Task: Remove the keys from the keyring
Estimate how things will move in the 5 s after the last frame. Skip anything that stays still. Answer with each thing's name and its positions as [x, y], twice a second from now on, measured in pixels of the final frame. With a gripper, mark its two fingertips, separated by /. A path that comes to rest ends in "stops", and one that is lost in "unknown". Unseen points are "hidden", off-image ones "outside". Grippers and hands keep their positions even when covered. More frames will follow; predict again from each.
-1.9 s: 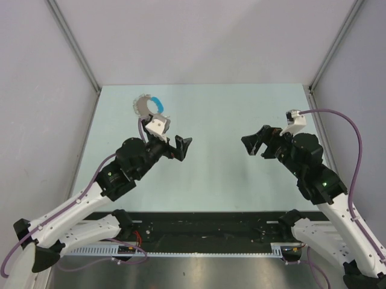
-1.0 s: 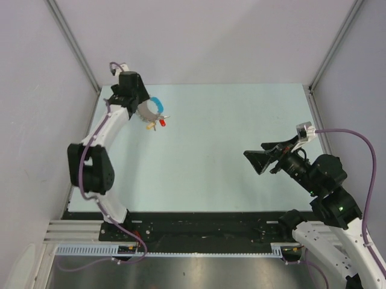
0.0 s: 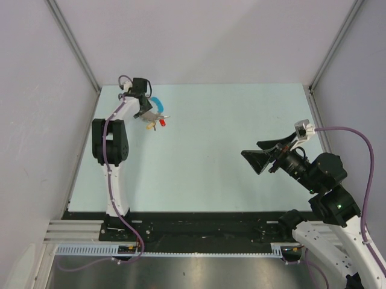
metal keyring plate with blue handle and tagged keys: [149, 107] [149, 107] [153, 112] [164, 125] [175, 145] [182, 160] [183, 160] [187, 153] [187, 146] [187, 149] [182, 150]
robot's left gripper: [138, 115]/[145, 111] [141, 117]/[146, 114] [145, 119]/[145, 119] [159, 130]/[159, 130] [170, 155]/[170, 155] [174, 167]/[174, 167] [174, 171]/[174, 171] [174, 172]/[174, 172] [169, 156]/[181, 154] [184, 154]/[191, 161] [193, 156]/[195, 162]
robot's right gripper: [242, 151]/[256, 142] [242, 150]/[255, 142] [244, 147]/[258, 141] [240, 146]/[255, 143] [225, 151]/[239, 155] [202, 154]/[211, 161] [195, 155]/[199, 162] [193, 157]/[193, 157] [199, 139]/[199, 139] [201, 143]/[201, 143] [197, 145]/[197, 145]

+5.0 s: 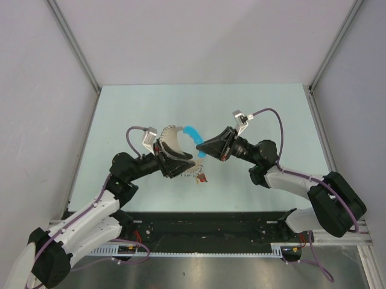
metal keyring plate with blue handle and tagged keys: [182, 150] [184, 148] [187, 147] [188, 147] [186, 144] stops
robot's left gripper: [193, 156]/[195, 163] [192, 156]/[194, 163] [192, 159]/[193, 160] [191, 158]/[192, 159] [189, 154]/[190, 155] stops
robot's right gripper: [197, 145]/[197, 145] [200, 143]/[200, 143] [202, 142]/[202, 142] [211, 146]/[215, 139] [201, 179]/[205, 170] [197, 177]/[202, 168] [194, 173]/[198, 166] [191, 171]/[195, 164] [192, 168]/[194, 165] [194, 166]/[194, 166] [202, 164]/[202, 164]

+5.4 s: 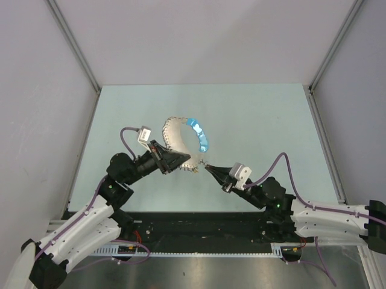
metal keyring plate with blue handle and tagged keys: [185, 143] [191, 154] [201, 176] [202, 187] [202, 194] [202, 198] [198, 201] [197, 201] [196, 199] [195, 196] [193, 194]
robot's left gripper: [188, 153]/[189, 155] [178, 154]/[185, 162] [177, 151]/[183, 166] [195, 163]/[194, 181] [205, 174]/[199, 190] [206, 184]/[204, 190] [206, 186]/[206, 186] [206, 186]/[206, 186] [205, 180]/[205, 180] [205, 176]/[205, 176] [203, 174]/[203, 174]
robot's right gripper: [206, 165]/[206, 165] [210, 162]/[210, 162] [208, 167]/[208, 167] [206, 178]/[206, 178] [206, 181]/[206, 181] [206, 183]/[206, 183] [206, 183]/[206, 183] [208, 179]/[208, 179] [210, 176]/[210, 176] [211, 175]/[211, 174] [210, 177]/[210, 177]

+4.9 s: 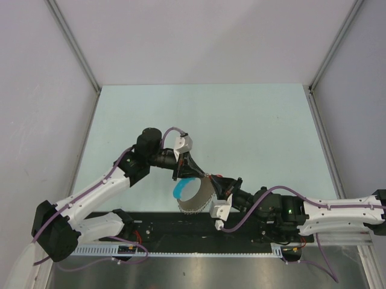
metal keyring plate with blue handle and tagged keys: [194, 194] [192, 194] [192, 193] [210, 181] [203, 193] [208, 183] [204, 189] [199, 190] [201, 185] [202, 179] [205, 176]
robot's left gripper: [204, 174]/[204, 174] [202, 173]/[202, 173] [202, 172]/[202, 172] [199, 167]/[200, 175] [201, 169]/[198, 180] [204, 173]/[201, 184] [206, 178]/[205, 182] [207, 177]/[207, 177] [208, 171]/[208, 171] [207, 169]/[207, 169] [207, 167]/[207, 167]
robot's right gripper: [210, 177]/[210, 177] [210, 177]/[210, 177] [207, 181]/[207, 181] [210, 177]/[210, 177] [210, 178]/[210, 178] [207, 175]/[207, 175] [207, 174]/[207, 174] [207, 173]/[207, 173] [208, 170]/[208, 170] [208, 167]/[208, 167] [213, 168]/[213, 168]

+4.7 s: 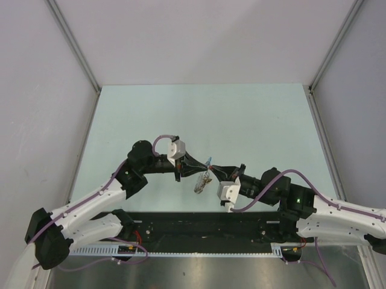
metal keyring plate with blue handle and tagged keys: [203, 176] [206, 175] [210, 173] [212, 178] [208, 175] [207, 175] [209, 181] [210, 180] [213, 170] [213, 171] [211, 173]
robot's left gripper: [207, 168]/[207, 168] [208, 168]/[208, 168] [210, 167]/[210, 167] [210, 168]/[210, 168] [209, 167]/[209, 167] [208, 171]/[208, 171] [208, 171]/[208, 171] [207, 171]/[207, 171] [201, 161]/[202, 169] [204, 161]/[205, 169] [204, 161]/[205, 171]
robot's right gripper: [211, 167]/[211, 167] [212, 164]/[212, 164] [203, 165]/[205, 157] [202, 165]/[205, 154] [220, 143]/[225, 135] [213, 169]/[215, 164] [209, 171]/[210, 167] [208, 168]/[208, 168] [218, 154]/[218, 154] [214, 162]/[214, 162] [213, 168]/[213, 168]

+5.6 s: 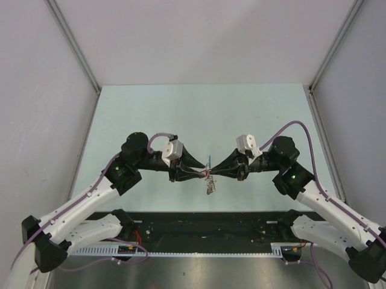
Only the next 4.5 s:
metal keyring plate with blue handle and tagged keys: [210, 176] [209, 177] [204, 171] [195, 153] [200, 162] [217, 168] [219, 189] stops
robot's left gripper: [205, 168]/[205, 175] [207, 175]/[207, 176] [206, 163]/[206, 163] [193, 144]/[193, 144] [191, 144]/[191, 144] [183, 150]/[188, 161] [192, 171]/[190, 183] [202, 179]/[197, 190] [204, 183]/[199, 193] [204, 183]/[199, 192]
robot's right gripper: [210, 171]/[210, 171] [208, 171]/[208, 171] [209, 163]/[212, 151] [199, 161]/[209, 146] [196, 152]/[197, 151] [210, 161]/[211, 157] [211, 186]/[210, 182] [209, 183]/[207, 180] [210, 181]/[209, 178] [210, 185]/[209, 182]

